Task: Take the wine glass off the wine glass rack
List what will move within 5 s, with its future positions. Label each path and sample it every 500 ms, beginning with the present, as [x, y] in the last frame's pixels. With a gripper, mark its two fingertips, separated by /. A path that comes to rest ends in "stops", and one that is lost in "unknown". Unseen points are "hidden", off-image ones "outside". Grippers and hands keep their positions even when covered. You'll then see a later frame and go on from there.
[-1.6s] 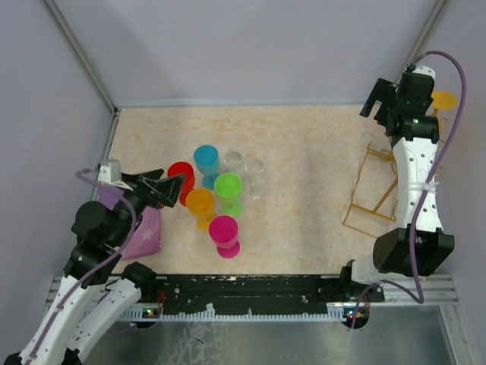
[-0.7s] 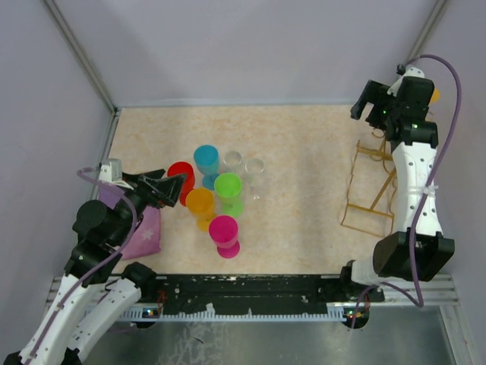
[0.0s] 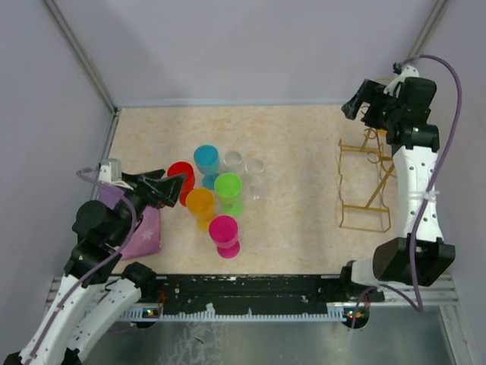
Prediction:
yellow-orange plastic wine glass: [396, 111] [396, 111] [396, 111] [396, 111] [397, 111] [403, 112] [416, 111] [425, 107] [430, 109] stops
robot's left gripper: [165, 170]/[185, 173] [163, 170]/[184, 174] [164, 174]/[184, 183] [168, 178]/[188, 189] [170, 180]/[190, 191] [170, 180]/[190, 191] [170, 181]/[190, 192] [169, 181]/[189, 193] [168, 181]/[188, 193] [167, 181]/[187, 192] [167, 177]/[187, 188]
robot's right gripper: [343, 107]/[368, 115] [359, 89]/[390, 96] [431, 65]/[456, 82] [417, 77]/[430, 90] [408, 87]/[413, 94] [413, 89]/[416, 93] [417, 87]/[418, 88] [425, 81]/[426, 82] [429, 93]/[429, 93] [436, 93]/[436, 93] [424, 86]/[424, 87]

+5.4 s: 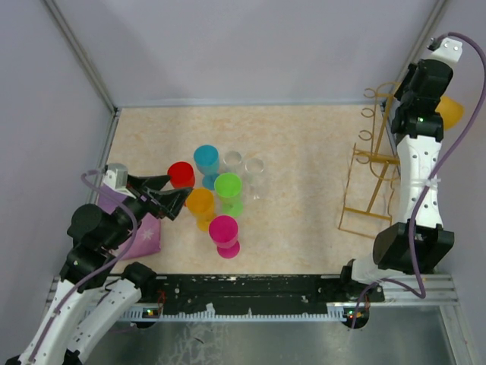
yellow-orange plastic wine glass: [434, 106] [437, 111] [435, 114] [418, 109] [394, 100] [400, 102] [419, 111] [429, 120] [438, 123] [446, 124] [452, 133]
gold wire wine glass rack: [379, 160] [384, 161] [386, 164] [380, 162] [371, 158] [375, 159] [382, 165] [388, 167] [393, 169] [398, 172] [402, 175]
robot's left gripper: [170, 176]/[190, 186] [170, 173]/[190, 183] [173, 169]/[192, 180] [173, 170]/[192, 182] [172, 171]/[191, 182] [173, 172]/[192, 183] [178, 171]/[196, 185] [182, 169]/[198, 184] stops
robot's right gripper: [413, 82]/[413, 83] [418, 86]/[419, 86] [436, 94]/[436, 95] [421, 85]/[422, 85] [388, 81]/[389, 82] [407, 84]/[407, 84] [431, 92]/[431, 93] [444, 104]/[444, 104] [454, 109]/[454, 109] [465, 109]/[465, 109] [466, 118]/[466, 119]

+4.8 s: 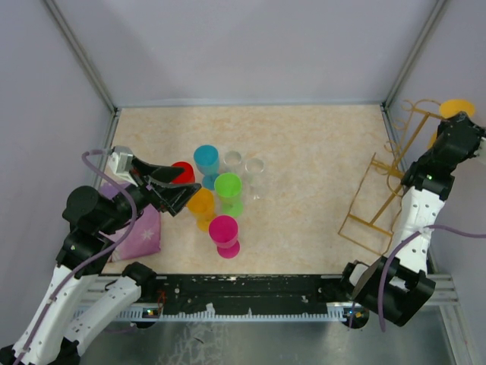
yellow-orange plastic wine glass: [449, 132] [458, 135] [445, 129] [413, 114] [381, 99] [371, 97] [376, 98] [391, 93] [406, 74] [298, 89] [276, 129]
gold wire wine glass rack: [401, 174] [405, 176] [398, 174] [382, 167] [366, 160] [362, 157] [364, 155] stops
robot's left gripper: [184, 169]/[199, 183] [185, 168]/[200, 183] [186, 169]/[200, 183] [185, 168]/[199, 183] [190, 169]/[204, 184] [191, 171]/[204, 186] [188, 173]/[202, 187] [187, 172]/[201, 188] [185, 172]/[199, 187] [187, 173]/[201, 185] [210, 174]/[216, 186]
robot's right gripper: [465, 115]/[465, 115] [470, 119]/[470, 120] [474, 119]/[474, 119] [428, 100]/[428, 100] [392, 84]/[392, 84] [379, 79]/[379, 80] [389, 82]/[389, 82] [404, 76]/[404, 77] [418, 53]/[418, 53] [299, 96]/[299, 96] [257, 158]/[258, 158]

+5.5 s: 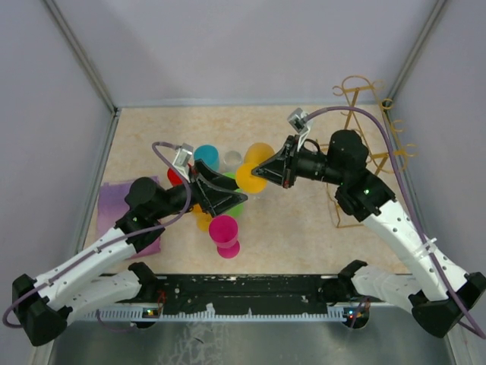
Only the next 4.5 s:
yellow-orange plastic wine glass: [255, 167] [255, 170] [276, 195] [273, 203] [271, 209] [276, 208] [268, 207] [258, 211] stops
robot's left gripper: [242, 183]/[246, 195] [249, 191]/[250, 191] [263, 229]/[263, 229] [262, 241]/[262, 241] [250, 241]/[250, 241] [249, 225]/[250, 250] [223, 190]/[240, 220] [183, 173]/[210, 185] [181, 171]/[210, 179] [162, 142]/[190, 142]
robot's right gripper: [253, 169]/[253, 169] [254, 175]/[254, 174] [272, 168]/[289, 149] [266, 184]/[283, 169] [270, 190]/[271, 188] [273, 188]/[273, 188] [266, 208]/[266, 207] [248, 208]/[248, 207] [246, 218]/[248, 213] [246, 183]/[264, 162]

